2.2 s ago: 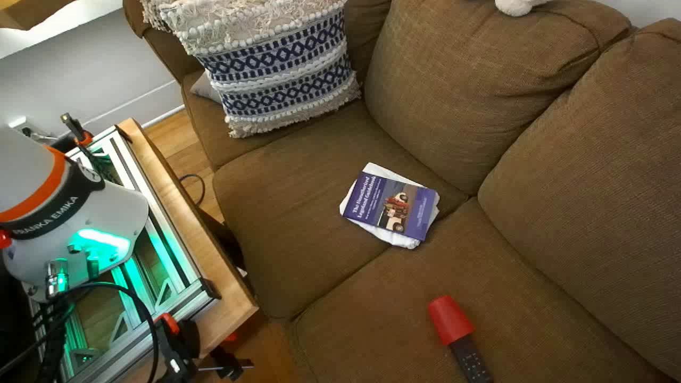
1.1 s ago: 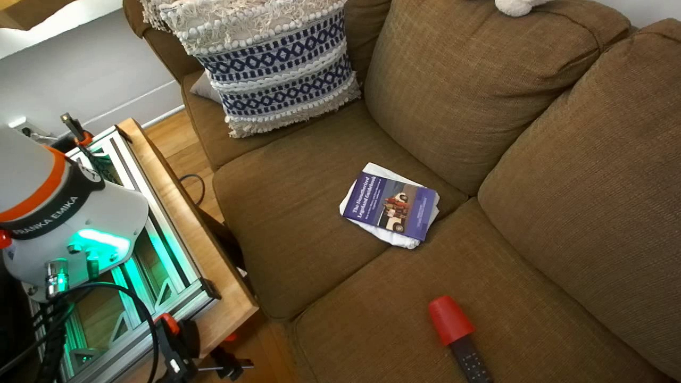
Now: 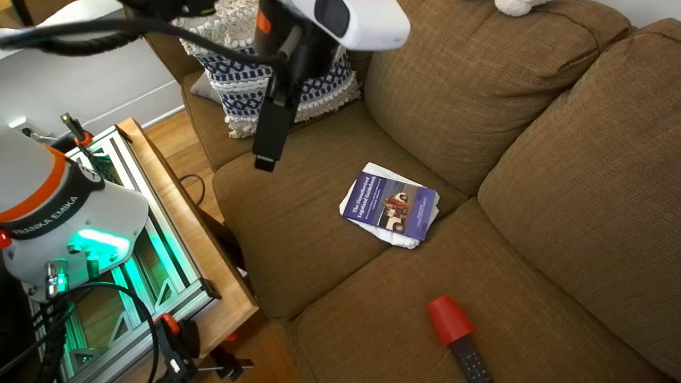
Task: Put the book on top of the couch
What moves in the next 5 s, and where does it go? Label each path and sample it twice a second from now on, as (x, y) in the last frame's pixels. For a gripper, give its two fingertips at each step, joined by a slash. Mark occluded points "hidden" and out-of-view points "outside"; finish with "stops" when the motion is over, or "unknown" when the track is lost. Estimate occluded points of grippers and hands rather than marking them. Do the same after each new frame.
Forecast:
gripper: (266, 168)/(278, 125) (273, 175)/(287, 132) (340, 216)/(359, 180) (331, 244)/(354, 216) (327, 233)/(354, 208) (332, 233)/(359, 210) (341, 235)/(367, 211) (360, 227)/(385, 204) (361, 223)/(384, 198) (367, 228)/(389, 203) (380, 238)/(400, 213)

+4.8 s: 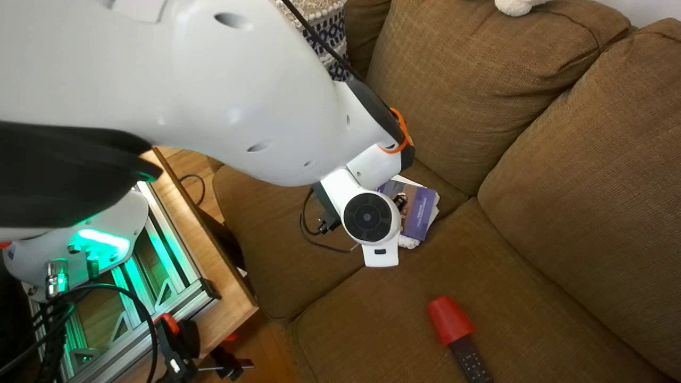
purple book: (390, 204) (391, 204) (392, 202) (390, 194) (390, 199) (390, 199) (391, 199) (392, 197) (393, 196) (394, 191) (394, 184)
gripper: (374, 236)/(395, 211) (385, 235)/(404, 209) (389, 229)/(406, 204) (386, 214)/(402, 188) (366, 198)/(379, 175) (373, 203)/(385, 182) (381, 219)/(397, 191) (381, 223)/(395, 195) (384, 217)/(396, 190) (398, 204)/(410, 176) (406, 182)/(417, 153)

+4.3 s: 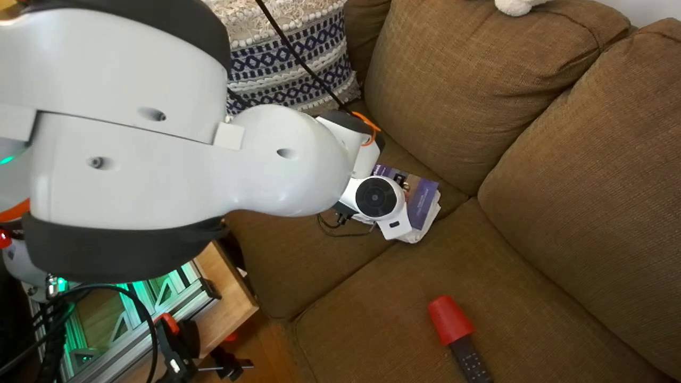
purple book: (394, 195) (394, 187) (394, 180) (393, 173) (394, 145) (416, 87) (459, 56) (524, 35) (590, 14) (633, 0) hidden
gripper: (387, 216)/(398, 189) (409, 187)/(421, 158) (400, 179)/(408, 159) (399, 171)/(401, 167) (394, 151)/(395, 148) (428, 75)/(429, 70) (439, 74)/(441, 69) (516, 28)/(519, 21) outside outside outside

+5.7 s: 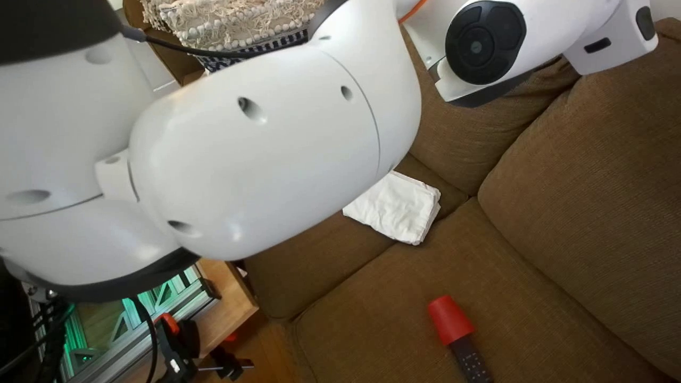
purple book: hidden hidden hidden (653, 5) (640, 15) (634, 36) (651, 31) hidden hidden (666, 15) (648, 33)
gripper: outside outside outside outside (640, 10)/(645, 3) (629, 69)/(647, 48) (671, 39)/(677, 32) outside outside outside (633, 60)/(669, 26)

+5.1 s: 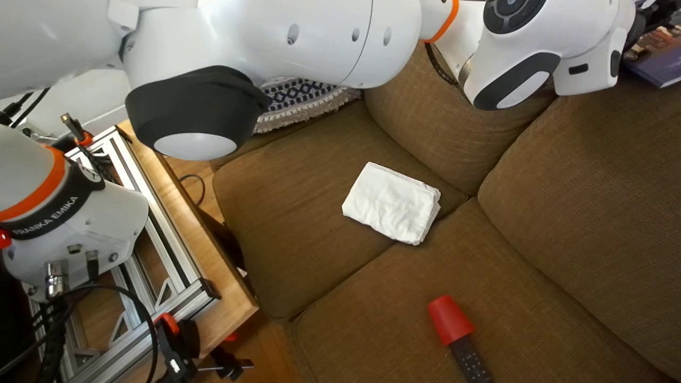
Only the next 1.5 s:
gripper: (627, 65)/(665, 28) (618, 62)/(666, 8) (598, 66)/(634, 14) (628, 0)/outside

